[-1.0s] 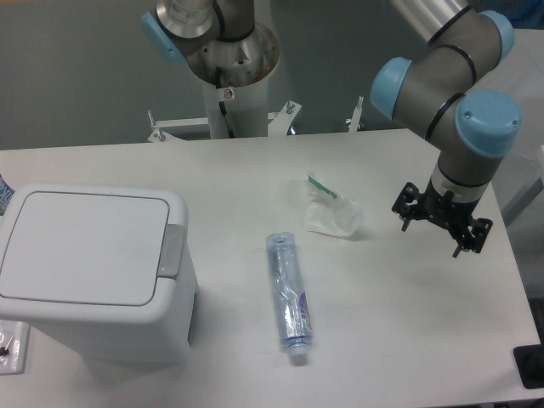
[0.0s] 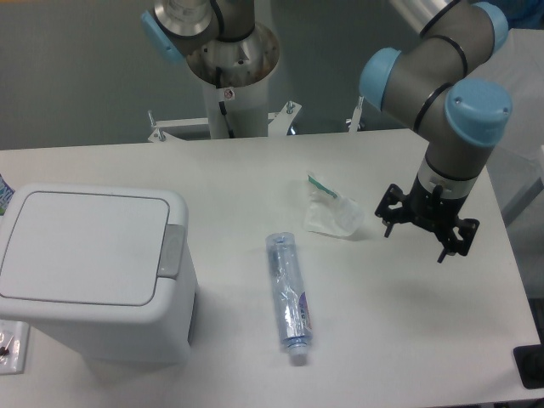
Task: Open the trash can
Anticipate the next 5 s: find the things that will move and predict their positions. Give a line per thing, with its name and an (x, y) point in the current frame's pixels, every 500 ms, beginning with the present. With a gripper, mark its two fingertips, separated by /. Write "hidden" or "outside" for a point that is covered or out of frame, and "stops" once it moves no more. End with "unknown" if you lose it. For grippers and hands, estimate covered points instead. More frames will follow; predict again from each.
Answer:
white trash can lid: (84, 247) (84, 247) (84, 247) (84, 247) (84, 247) (84, 247) (84, 247) (17, 213) (6, 213) stops
gripper: (439, 259)/(390, 236) (411, 271)/(357, 253) (362, 287)/(303, 276) (277, 280)/(213, 258) (233, 264)/(173, 241) (239, 267)/(179, 247) (239, 273)/(180, 254) (234, 276)/(175, 258) (235, 273)/(174, 254) (252, 281)/(185, 260) (380, 286)/(319, 277)

